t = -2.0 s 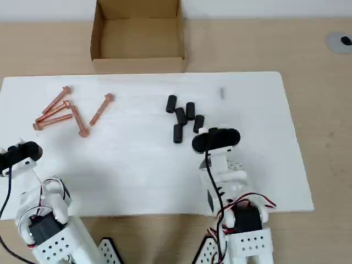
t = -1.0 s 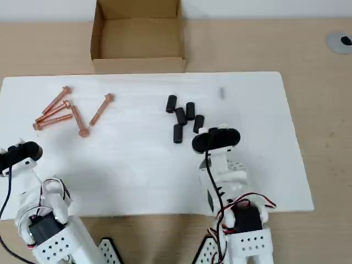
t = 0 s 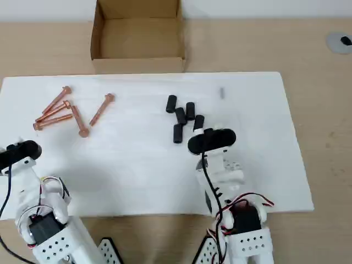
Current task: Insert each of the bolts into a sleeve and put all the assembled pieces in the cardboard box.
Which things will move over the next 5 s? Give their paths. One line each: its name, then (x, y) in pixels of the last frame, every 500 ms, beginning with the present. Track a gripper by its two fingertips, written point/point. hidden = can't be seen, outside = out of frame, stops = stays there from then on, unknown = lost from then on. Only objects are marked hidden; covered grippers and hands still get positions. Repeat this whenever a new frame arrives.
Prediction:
copper bolt: (57, 100) (57, 100) (57, 100) (57, 100) hidden hidden hidden hidden hidden (63, 124) (62, 133)
copper bolt: (54, 111) (54, 111) (54, 111) (54, 112) (54, 113) (55, 113) (56, 117) stops
left gripper: (41, 179)/(46, 177) (44, 156)/(57, 153) (36, 109)/(51, 107) (52, 93)/(66, 95) (55, 90)/(69, 96) (58, 92)/(68, 97) (57, 89)/(65, 92) (56, 92)/(64, 94) (57, 106)/(65, 107) (58, 120)/(66, 120) (58, 134)/(67, 134)
right gripper: (207, 157)/(213, 156) (210, 142)/(218, 141) (206, 106)/(219, 104) (202, 99)/(217, 96) (201, 95)/(217, 92) (201, 95)/(217, 92) (196, 99)/(212, 95) (190, 106)/(206, 102) (182, 116)/(199, 112) (175, 126)/(192, 121) (174, 133)/(189, 129)

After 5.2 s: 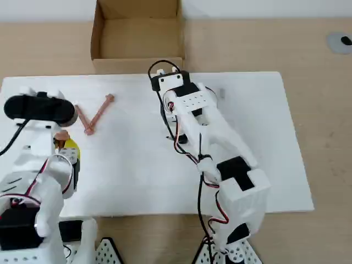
copper bolt: (62, 140) (61, 143) (60, 144) (59, 145) (63, 137) (71, 125) (86, 112) (112, 122) (124, 129) (127, 129) (127, 128)
black sleeve: (182, 134) (184, 134) hidden hidden hidden (162, 125) (146, 142) (135, 151) (137, 153) stops
left gripper: (57, 140)/(67, 139) (56, 143)/(65, 141) (53, 143)/(62, 140) (50, 142)/(59, 139) (51, 132)/(61, 128) (54, 118)/(65, 114) (64, 103)/(76, 97) (91, 111)/(106, 105) (109, 114)/(123, 112) (113, 113)/(126, 113) (114, 111)/(127, 111)
right gripper: (175, 136)/(189, 132) (179, 135)/(189, 132) (170, 114)/(180, 111) (161, 93)/(172, 90) (159, 106)/(171, 102) (156, 127)/(168, 121) (139, 147)/(150, 137) (126, 153)/(139, 141) (128, 156)/(139, 142) stops

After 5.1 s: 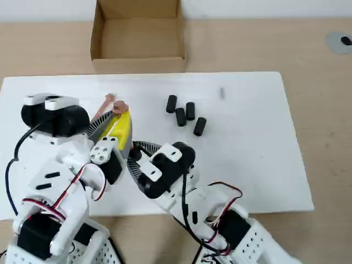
copper bolt: (127, 128) (127, 130) (137, 142) (152, 141) (158, 104) hidden hidden hidden hidden hidden (165, 48)
black sleeve: (135, 154) (135, 154) (143, 151) (153, 143) (158, 106) hidden hidden hidden hidden hidden (166, 56)
left gripper: (114, 111)/(127, 111) (113, 113)/(126, 113) (119, 128)/(135, 129) (112, 133)/(130, 133) (75, 127)/(84, 125) (54, 134)/(59, 133) (47, 139)/(53, 138) (44, 143)/(49, 142) (44, 143)/(49, 142) (44, 144)/(62, 136) (50, 127)/(71, 121)
right gripper: (128, 158)/(137, 143) (128, 158)/(137, 144) (136, 154)/(144, 138) (145, 144)/(155, 130) (148, 103)/(162, 96) (142, 43)/(154, 39) (148, 38)/(160, 35) (157, 46)/(168, 44) (157, 51)/(171, 48) (157, 41)/(173, 37) (187, 36)/(203, 33)

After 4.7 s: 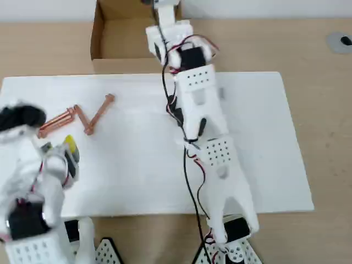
copper bolt: (56, 119) (56, 119) (56, 119) (56, 119) (56, 119) (56, 119) (56, 119) (55, 118) (57, 124) (57, 136) (52, 141)
copper bolt: (54, 127) (54, 127) (54, 127) (54, 127) (54, 127) (54, 127) (54, 127) (54, 125) (53, 129) (52, 137) (48, 138)
left gripper: (48, 143)/(69, 135) (51, 116)/(71, 111) (46, 120)/(59, 106) (43, 126)/(52, 111) (41, 132)/(44, 117) (40, 132)/(43, 118) (41, 132)/(42, 119) (43, 131)/(40, 121) (42, 132)/(41, 124) (40, 135)/(44, 128) (39, 134)/(47, 129)
right gripper: (159, 32)/(175, 29) (206, 38)/(221, 36) (213, 57)/(229, 56) (211, 68)/(226, 66) (208, 78)/(223, 76) (208, 78)/(223, 76) (205, 79)/(219, 77) (198, 81)/(213, 79) stops

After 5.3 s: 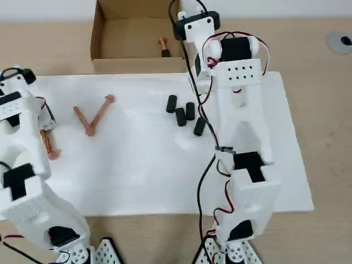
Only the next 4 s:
copper bolt: (48, 140) (52, 138) (55, 138) (54, 139) (53, 140) (38, 144) (37, 144) (31, 135) (30, 131)
copper bolt: (46, 137) (47, 137) (48, 136) (46, 137) (36, 139) (31, 141) (30, 142) hidden hidden
left gripper: (40, 133)/(49, 130) (40, 135)/(62, 124) (41, 136)/(64, 125) (37, 130)/(60, 122) (27, 131)/(51, 124) (24, 137)/(37, 135) (24, 141)/(37, 137) (24, 134)/(33, 130) (25, 130)/(35, 127)
right gripper: (198, 81)/(213, 79) (197, 88)/(212, 85) (197, 92)/(212, 89) stops

